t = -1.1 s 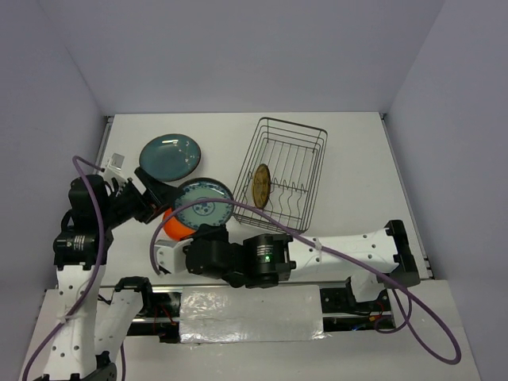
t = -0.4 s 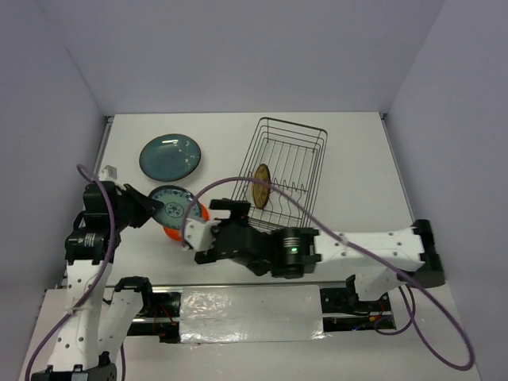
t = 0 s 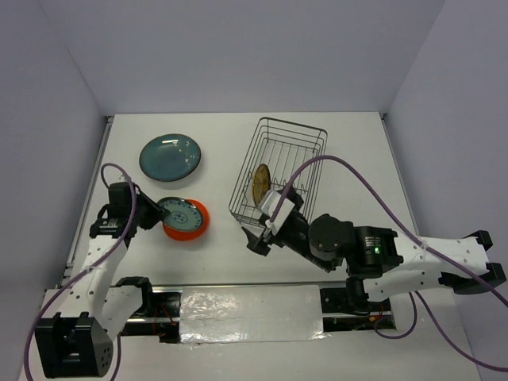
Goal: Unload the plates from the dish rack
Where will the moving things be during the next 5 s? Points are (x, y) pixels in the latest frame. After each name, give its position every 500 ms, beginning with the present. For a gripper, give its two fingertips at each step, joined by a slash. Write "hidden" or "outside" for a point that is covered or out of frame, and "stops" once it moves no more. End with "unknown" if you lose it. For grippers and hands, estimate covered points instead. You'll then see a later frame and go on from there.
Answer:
blue-and-white patterned plate: (179, 214) (188, 219) stops
yellow patterned plate: (261, 187) (261, 187) (261, 187) (261, 187) (261, 185) (263, 175) hidden (218, 209) (200, 208) (185, 211) (188, 217)
robot's left gripper: (165, 212)/(167, 211) (159, 224)/(176, 206) (122, 191)/(147, 176) (117, 205)/(144, 192) (117, 205)/(145, 192) (118, 205)/(146, 192) (125, 198)/(150, 182) (169, 209)/(181, 192) (177, 208)/(178, 208) (164, 214)/(165, 213) (160, 228)/(174, 213)
robot's right gripper: (242, 226)/(264, 193) (241, 204)/(268, 183) (242, 170)/(270, 171) (251, 176)/(259, 177) (254, 176)/(255, 176) (256, 165)/(257, 166) (236, 173)/(237, 172) (224, 230)/(224, 229) (195, 238)/(195, 223) (221, 237)/(234, 204) (240, 233)/(261, 200)

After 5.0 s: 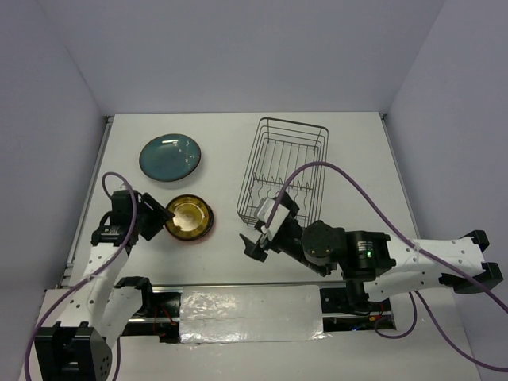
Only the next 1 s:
robot's left gripper: (161, 226)/(172, 213) (130, 203)/(154, 187) (101, 209)/(131, 194)
robot's right gripper: (240, 233)/(261, 200) (279, 197)/(312, 187) (341, 198)/(372, 200)

